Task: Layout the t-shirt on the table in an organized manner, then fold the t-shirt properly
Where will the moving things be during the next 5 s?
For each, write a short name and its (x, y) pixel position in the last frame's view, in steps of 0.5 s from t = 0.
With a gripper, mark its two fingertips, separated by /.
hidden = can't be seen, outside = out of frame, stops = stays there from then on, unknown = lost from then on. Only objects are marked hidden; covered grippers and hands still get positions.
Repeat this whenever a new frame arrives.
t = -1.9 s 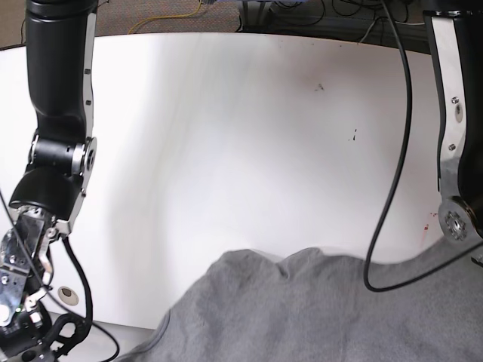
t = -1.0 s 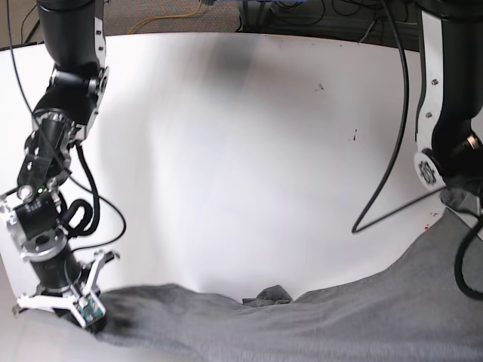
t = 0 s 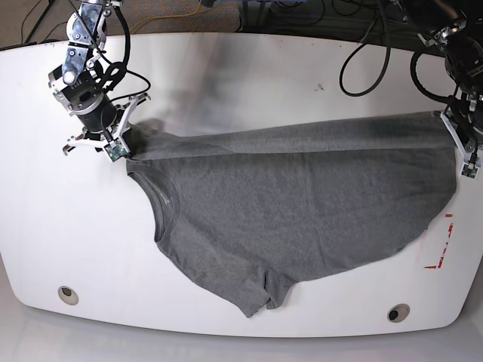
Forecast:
grey t-shirt: (294, 202) (296, 190) (297, 191) (298, 191) (301, 190) (303, 188) (305, 188) (307, 187) stops
robot's left gripper: (468, 145)/(467, 144) (459, 108)/(458, 107) (458, 102)/(457, 101) (457, 113)/(456, 113) (454, 121)/(451, 120) (477, 136)/(451, 129) outside/(468, 163) outside outside outside outside/(468, 83)
robot's right gripper: (122, 157)/(122, 157) (125, 137)/(124, 138) (125, 139)/(124, 139) (128, 162)/(127, 162) (132, 173)/(131, 173) (140, 174)/(107, 186) (141, 157)/(105, 171) (163, 142)/(129, 153) (172, 150)/(142, 158) (167, 156)/(157, 158) (165, 152)/(160, 154)

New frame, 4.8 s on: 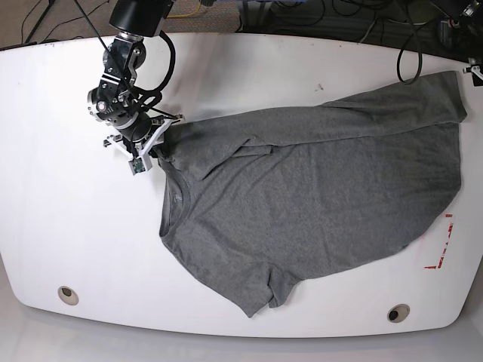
grey t-shirt: (310, 187) (310, 187) (310, 187) (310, 187) (309, 188) (308, 188) (297, 184) (268, 173) (243, 163) (235, 156) (237, 149)
robot's left gripper: outside/(478, 83) (477, 88)/(454, 90) (473, 90)/(450, 92) outside/(471, 104) (479, 107)/(455, 108) (464, 108)/(441, 109) (446, 116)/(440, 115) (429, 113)/(423, 112) (396, 119)/(390, 116) (405, 99)/(399, 96) (410, 90)/(401, 86)
robot's right gripper: (166, 154)/(160, 155) (165, 152)/(160, 153) (165, 152)/(160, 153) (165, 152)/(160, 153) (165, 152)/(160, 153) (165, 152)/(160, 153) (162, 152)/(157, 153) (119, 131)/(114, 132) (89, 103)/(83, 104) (93, 79)/(87, 80) (94, 74)/(88, 75)

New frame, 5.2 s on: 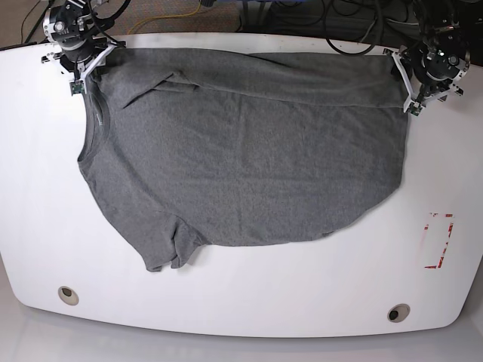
robot's left gripper: (419, 95)/(397, 83) (426, 123)/(398, 107) (456, 137)/(426, 123) (473, 188)/(442, 178) (477, 218)/(444, 210) (477, 216)/(445, 207) (475, 210)/(443, 201) (472, 202)/(441, 192) (458, 205)/(422, 199) (413, 212)/(381, 212) (383, 219)/(353, 218)
robot's right gripper: (99, 75)/(83, 77) (103, 90)/(61, 95) (95, 100)/(53, 106) (98, 173)/(57, 179) (103, 229)/(68, 228) (121, 227)/(90, 224) (139, 223)/(108, 220) (133, 221)/(120, 220) (129, 221)/(124, 221) stops

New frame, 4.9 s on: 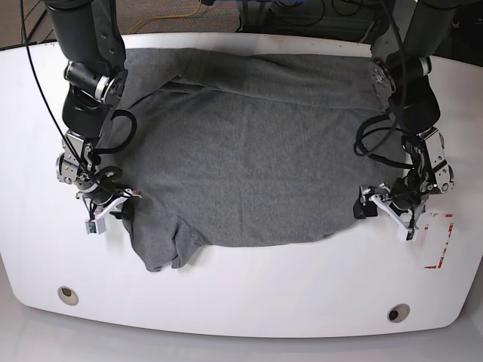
robot's left gripper: (389, 217)/(359, 218) (363, 215)/(359, 214) (360, 224)/(359, 223) (341, 223)/(340, 222) (347, 213)/(329, 198) (362, 236)/(335, 217) (366, 238)/(339, 229) (350, 223)/(337, 218) (343, 216)/(341, 214) (351, 223)/(343, 218) (391, 217)/(363, 208)

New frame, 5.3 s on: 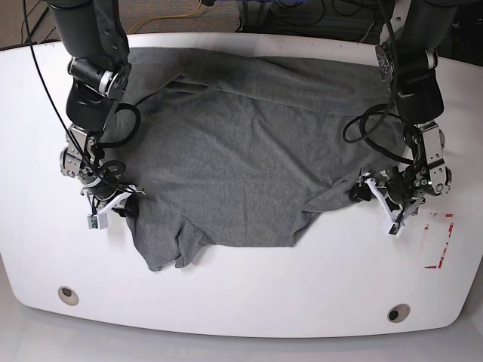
robot's left gripper: (381, 211)/(354, 203) (370, 206)/(365, 204) (372, 208)/(371, 207) (334, 197)/(332, 196) (333, 197)/(323, 186) (364, 219)/(336, 198) (390, 225)/(362, 218) (372, 207)/(347, 203) (354, 205)/(336, 200) (351, 204)/(332, 198) (342, 199)/(341, 199)

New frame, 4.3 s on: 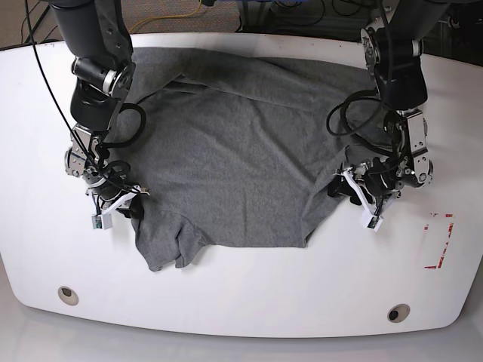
grey t-shirt: (241, 148) (243, 150) (246, 152) (248, 154) stops
robot's left gripper: (351, 204)/(332, 198) (345, 200)/(339, 198) (343, 200)/(342, 200) (354, 215)/(353, 215) (357, 225)/(355, 224) (361, 227)/(352, 223) (373, 225)/(354, 219) (381, 214)/(360, 212) (374, 210)/(354, 210) (368, 214)/(355, 214) (361, 220)/(351, 220)

